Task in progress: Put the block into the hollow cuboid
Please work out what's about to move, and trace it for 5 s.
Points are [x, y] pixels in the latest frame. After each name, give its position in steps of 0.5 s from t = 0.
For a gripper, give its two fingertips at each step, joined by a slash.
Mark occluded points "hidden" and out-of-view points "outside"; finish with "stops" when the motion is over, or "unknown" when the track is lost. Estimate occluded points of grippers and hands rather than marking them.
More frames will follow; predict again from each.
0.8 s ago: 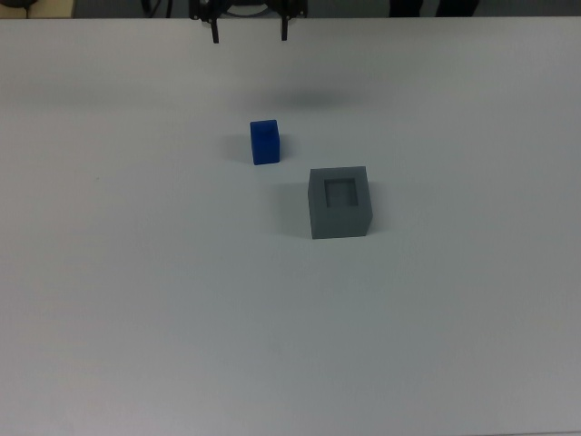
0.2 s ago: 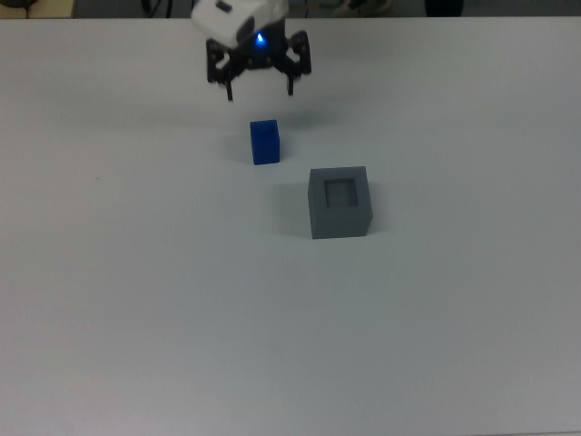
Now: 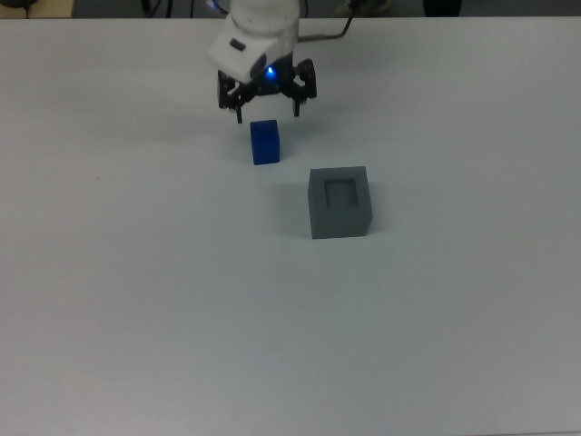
blue block: [265, 143] [265, 143] [263, 139] [270, 129] [318, 161] [340, 178] [348, 181] [345, 183] [340, 184] stops
gripper: [243, 120]/[295, 113] [250, 138]/[297, 131] [251, 138]/[278, 135] [250, 116]/[281, 114] [307, 162]/[338, 159] [322, 173]/[353, 169] [337, 177]/[368, 174] [334, 178]/[364, 176] [324, 180]/[355, 179] [288, 154]/[347, 157] [183, 61]/[250, 71]

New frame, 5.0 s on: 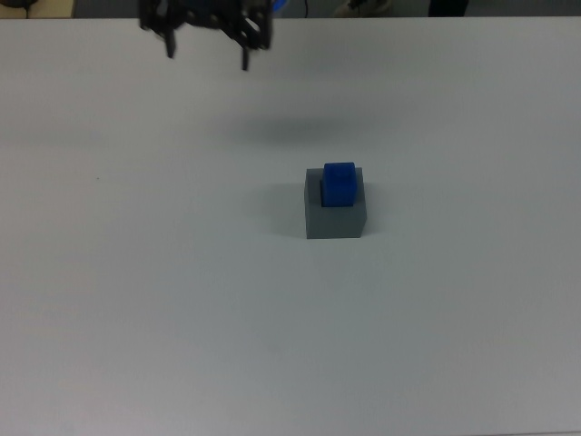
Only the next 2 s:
gripper: [176, 56]/[243, 67] [159, 31]/[230, 42] [166, 22]/[238, 29] [160, 22]/[232, 28] [165, 23]/[237, 28]

